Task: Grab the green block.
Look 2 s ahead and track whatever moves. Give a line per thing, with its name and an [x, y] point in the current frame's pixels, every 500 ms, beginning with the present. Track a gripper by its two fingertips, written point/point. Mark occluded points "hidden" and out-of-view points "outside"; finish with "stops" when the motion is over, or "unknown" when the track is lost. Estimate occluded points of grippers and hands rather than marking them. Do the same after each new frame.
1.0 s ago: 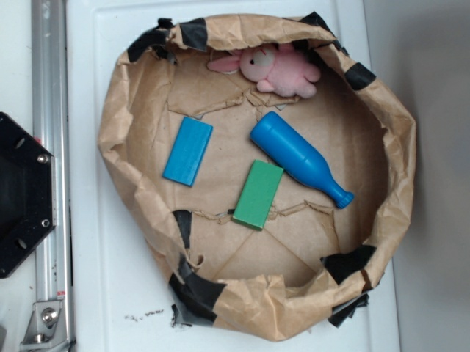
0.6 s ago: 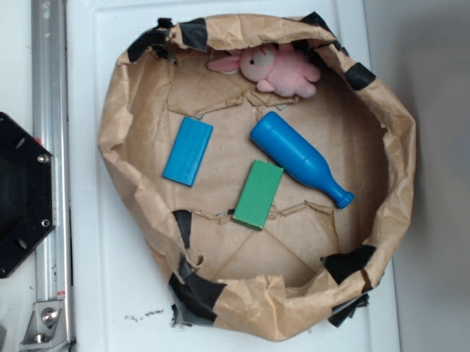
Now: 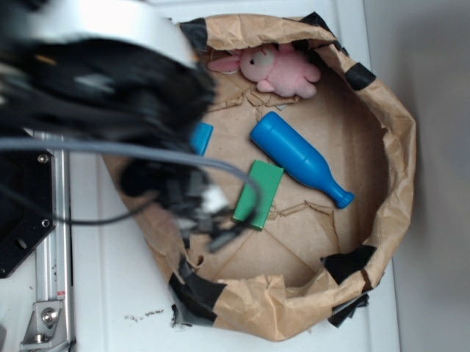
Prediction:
black robot gripper: [136, 183]/[151, 121] [244, 227]/[250, 147] [248, 239]/[257, 158] [259, 219]/[259, 161] [270, 212]/[256, 172]

